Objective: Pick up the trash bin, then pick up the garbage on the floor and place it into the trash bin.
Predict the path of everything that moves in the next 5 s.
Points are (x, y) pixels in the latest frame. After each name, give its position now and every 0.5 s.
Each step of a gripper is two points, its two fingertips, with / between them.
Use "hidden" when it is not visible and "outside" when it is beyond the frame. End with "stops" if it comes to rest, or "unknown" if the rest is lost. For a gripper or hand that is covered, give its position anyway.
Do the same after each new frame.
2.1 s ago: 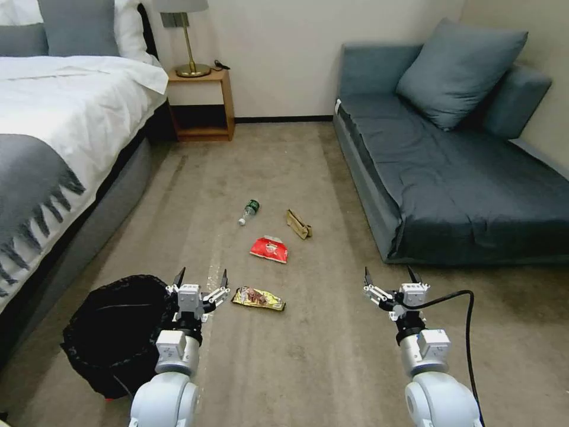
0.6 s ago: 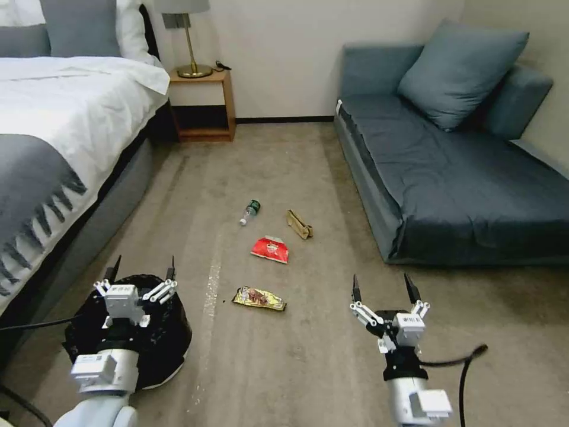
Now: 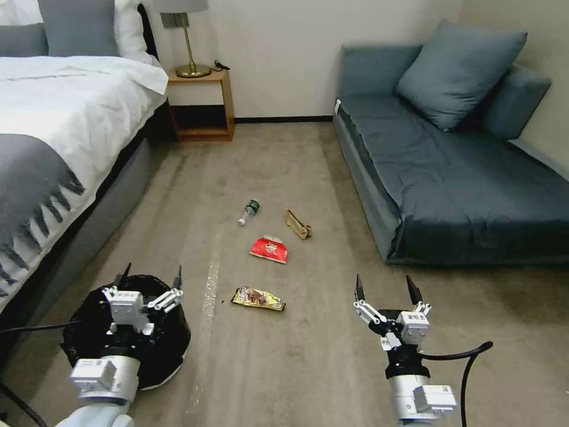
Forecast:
trash bin with black liner: (125, 336) (125, 336) (125, 336) (125, 336) (125, 336) (128, 331) (130, 323) (122, 324) (112, 326) (103, 328) (100, 329)
yellow snack wrapper: (259, 299) (259, 299) (259, 299) (259, 299) (259, 299) (259, 299) (259, 299) (258, 300) (258, 302) (257, 304) (255, 326)
red snack bag: (269, 250) (269, 250) (269, 250) (269, 250) (269, 250) (269, 250) (269, 250) (269, 251) (269, 252) (269, 254) (267, 269)
brown paper bag: (299, 224) (299, 224) (299, 224) (299, 224) (299, 224) (299, 224) (299, 224) (299, 225) (298, 226) (298, 228) (298, 240)
clear plastic bottle with green label: (249, 212) (249, 212) (249, 212) (249, 212) (249, 212) (249, 212) (249, 212) (249, 212) (248, 213) (248, 215) (246, 226)
robot's left gripper: (133, 266)/(182, 268) (97, 278)/(141, 271) (47, 286)/(94, 279) (64, 314)/(104, 308) (65, 316)/(102, 308) (76, 313)/(93, 308) (87, 315)/(90, 314) (79, 305)/(82, 305) (44, 303)/(48, 302) stops
robot's right gripper: (407, 278)/(359, 277) (407, 283)/(360, 282) (410, 284)/(364, 282) (416, 287)/(369, 283) (418, 288)/(372, 283) (419, 286)/(372, 281) (419, 285)/(372, 280) (417, 286)/(371, 281) (397, 292)/(352, 292) (378, 299)/(335, 306) (370, 303)/(328, 311)

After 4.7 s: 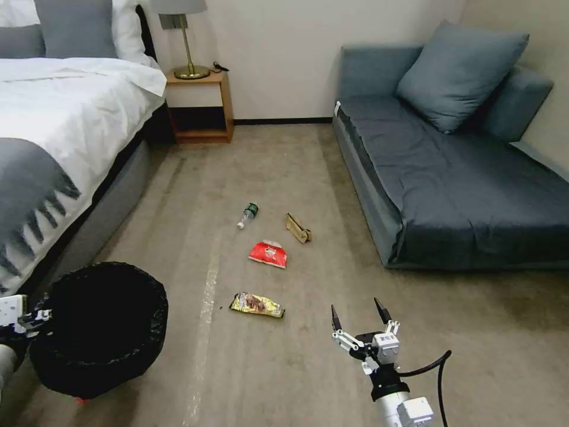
trash bin with black liner: (100, 329) (100, 329) (103, 334) (107, 343) (105, 344) (104, 342) (104, 342) (107, 342) (114, 340) stops
yellow snack wrapper: (257, 305) (253, 340) (252, 358) (252, 357) (252, 357) (252, 357) (254, 350) (235, 332) (184, 300) (138, 282) (119, 298)
red snack bag: (269, 254) (267, 279) (266, 291) stops
brown paper bag: (298, 229) (298, 248) (299, 258) stops
clear plastic bottle with green label: (248, 215) (245, 233) (243, 242) stops
robot's left gripper: (48, 303)/(52, 302) (48, 303)/(52, 302) (51, 309)/(54, 308) (59, 316)/(62, 316) (55, 317)/(58, 316) (53, 315)/(57, 314) (52, 316)/(56, 315) (55, 314)/(59, 314) (67, 312)/(70, 311) stops
robot's right gripper: (375, 301)/(333, 308) (365, 306)/(324, 315) (320, 323)/(288, 347) (292, 336)/(271, 365) (279, 353)/(264, 387) (279, 356)/(271, 376) (275, 365)/(274, 367) (279, 345)/(279, 345) (252, 297)/(252, 297) (160, 298)/(160, 298) (135, 313)/(134, 313)

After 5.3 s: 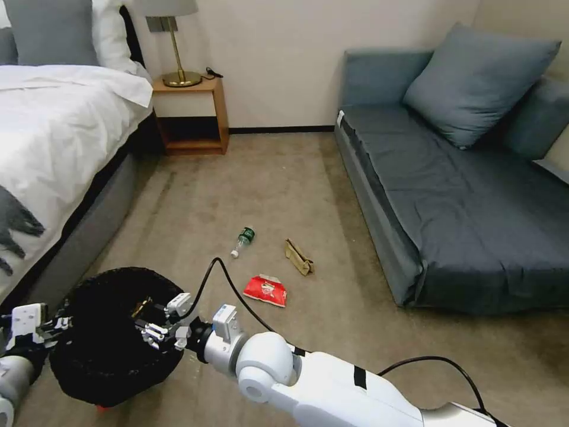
trash bin with black liner: (117, 337) (117, 337) (116, 337) (117, 337) (116, 336) (112, 338) (110, 340) (108, 345) (108, 346) (111, 342) (112, 343)
yellow snack wrapper: (124, 318) (124, 318) (124, 318) (124, 320) (120, 323) (116, 326) (116, 327) (112, 333) (112, 334) (116, 330) (118, 330)
red snack bag: (266, 291) (266, 291) (266, 291) (266, 297) (265, 311) (262, 329) (262, 357) (262, 357) (262, 357) (263, 353) (257, 338)
brown paper bag: (299, 257) (299, 257) (299, 257) (299, 262) (300, 274) (299, 288) (300, 309) stops
clear plastic bottle with green label: (244, 241) (244, 241) (244, 241) (243, 245) (241, 256) (238, 268) (236, 286) stops
robot's left gripper: (70, 309)/(73, 309) (68, 309)/(72, 308) (66, 312)/(69, 311) (66, 312)/(70, 311) (65, 311)/(68, 311) (61, 314)/(64, 313) (59, 316)/(63, 315) (57, 321)/(60, 320) (56, 322)/(60, 321) (60, 318)/(64, 317) (61, 318)/(64, 317)
robot's right gripper: (144, 308)/(131, 318) (204, 285)/(173, 312) (282, 276)/(249, 303) (294, 286)/(261, 312) (291, 294)/(260, 321) (286, 304)/(257, 332) (285, 316)/(259, 345) (279, 328)/(259, 357) (274, 328)/(260, 349) (270, 337)/(266, 342) (268, 333)/(268, 333)

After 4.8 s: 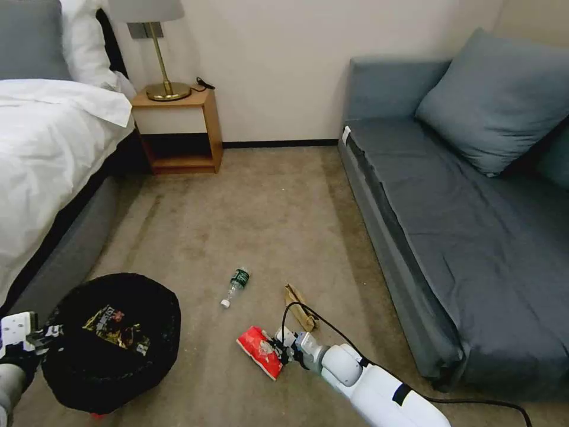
trash bin with black liner: (111, 342) (114, 343) (116, 344) (116, 341) (117, 339) (117, 337) (124, 335) (119, 338) stops
yellow snack wrapper: (116, 330) (119, 331) (122, 331) (122, 330) (119, 335) (112, 350) (119, 348) (114, 350) stops
red snack bag: (262, 351) (250, 317) (170, 278) (140, 289) (127, 308) (141, 336) (148, 334) (142, 338) stops
brown paper bag: (300, 309) (300, 309) (300, 309) (300, 309) (300, 309) (300, 309) (300, 309) (300, 309) (301, 324) (302, 339) (303, 354)
clear plastic bottle with green label: (236, 286) (236, 286) (236, 286) (236, 286) (236, 286) (236, 286) (236, 286) (236, 286) (234, 300) (232, 315) (231, 326)
robot's left gripper: (60, 318)/(64, 317) (63, 319)/(66, 318) (66, 319)/(69, 318) (66, 319)/(69, 318) (68, 315)/(71, 314) (66, 313)/(69, 312) (73, 313)/(76, 312) (68, 314)/(71, 313) stops
robot's right gripper: (268, 340)/(268, 341) (259, 309)/(259, 309) (191, 269)/(191, 269) (126, 281)/(126, 281) (142, 285)/(125, 298) (206, 265)/(172, 291) (301, 279)/(267, 303) (302, 295)/(269, 320) (301, 300)/(269, 325) (297, 312)/(267, 337) (307, 326)/(278, 348)

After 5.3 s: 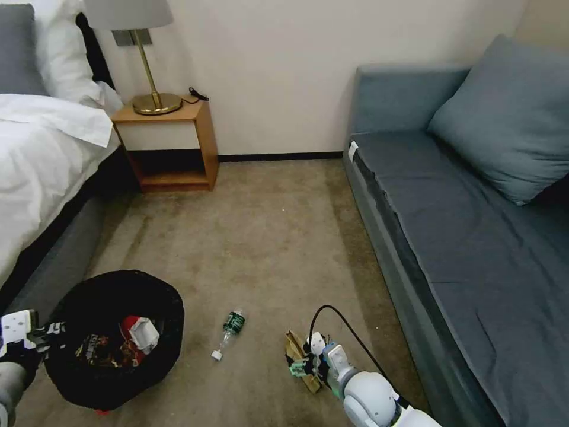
brown paper bag: (304, 362) (304, 362) (304, 361) (288, 334) (223, 282) (133, 268) (123, 284) (129, 301) (135, 317) (136, 324) (133, 321)
robot's right gripper: (313, 334)/(286, 354) (311, 345)/(292, 359) (304, 352)/(298, 356) (296, 333)/(296, 333) (228, 267)/(228, 267) (135, 261)/(135, 261) (132, 280)/(122, 285) (142, 276)/(105, 297) (211, 268)/(173, 296) (279, 282)/(244, 308) (278, 297)/(245, 323)

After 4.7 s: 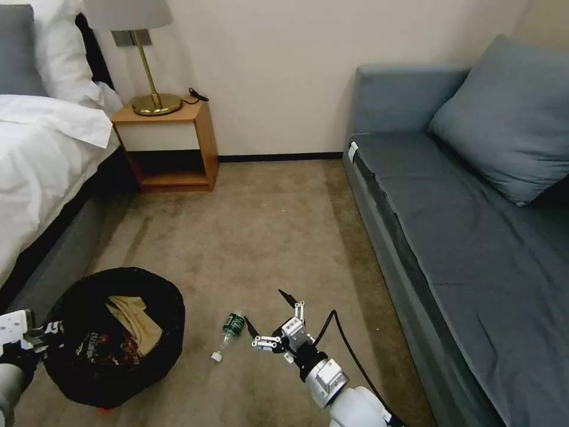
trash bin with black liner: (115, 337) (111, 333) (105, 333) (98, 333) (92, 334) (96, 333) (96, 333) (94, 335) stops
yellow snack wrapper: (108, 349) (106, 344) (100, 345) (93, 345) (87, 346) (92, 345) (92, 346) (90, 347) stops
red snack bag: (139, 337) (136, 333) (130, 333) (124, 334) (118, 334) (124, 333) (123, 334) (121, 336) stops
brown paper bag: (134, 324) (132, 319) (126, 320) (120, 320) (115, 320) (119, 319) (119, 320) (116, 321) stops
clear plastic bottle with green label: (230, 333) (228, 349) (226, 362) (225, 375) (223, 388) (223, 388) (223, 388) (221, 380) (219, 371) (216, 362) (212, 273)
robot's left gripper: (62, 314)/(65, 313) (57, 311)/(61, 310) (56, 311)/(59, 310) (55, 311)/(58, 310) (34, 313)/(38, 311) (41, 309)/(45, 308) (38, 313)/(42, 312) (35, 315)/(39, 314) (32, 316)/(35, 315) stops
robot's right gripper: (281, 290)/(247, 316) (278, 299)/(245, 326) (277, 303)/(246, 332) (273, 308)/(246, 340) (247, 329)/(247, 369) (230, 346)/(245, 379) (218, 359)/(238, 389) (216, 369)/(231, 386) (219, 379)/(224, 384) (223, 352)/(226, 357) (225, 281)/(222, 287)

